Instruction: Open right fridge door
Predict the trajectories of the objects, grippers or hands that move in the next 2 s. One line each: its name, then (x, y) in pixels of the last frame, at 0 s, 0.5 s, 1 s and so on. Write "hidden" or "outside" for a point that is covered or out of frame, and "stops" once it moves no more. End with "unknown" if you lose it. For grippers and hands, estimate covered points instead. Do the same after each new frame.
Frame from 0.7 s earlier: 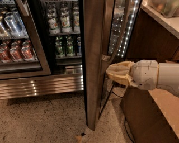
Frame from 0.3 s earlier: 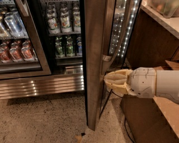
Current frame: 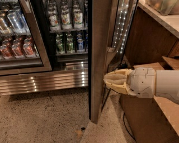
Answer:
steel-framed glass fridge door: (109, 46) (142, 49) (153, 50) stops

